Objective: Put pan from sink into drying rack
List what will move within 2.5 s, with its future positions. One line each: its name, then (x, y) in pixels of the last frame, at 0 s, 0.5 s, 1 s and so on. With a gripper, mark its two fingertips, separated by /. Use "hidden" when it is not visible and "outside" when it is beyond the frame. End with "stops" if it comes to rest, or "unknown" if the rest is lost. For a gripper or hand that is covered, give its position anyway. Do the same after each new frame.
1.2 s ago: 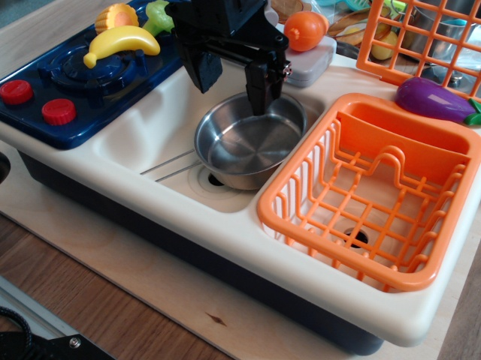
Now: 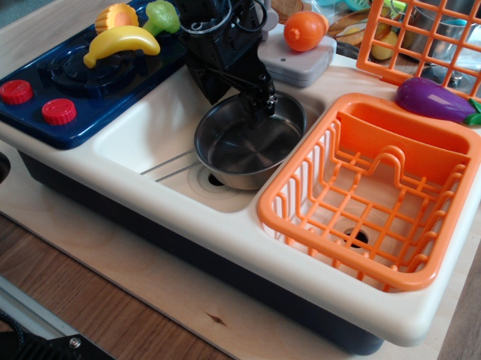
steel pan with wire handle: (243, 143) (243, 138) (245, 124) (257, 96) (294, 84) (322, 78)
black robot gripper: (213, 104)/(253, 129) (217, 107)/(236, 119) (213, 99)/(220, 103) (208, 71)/(215, 75) (239, 51)/(246, 55) (264, 40)/(271, 44)

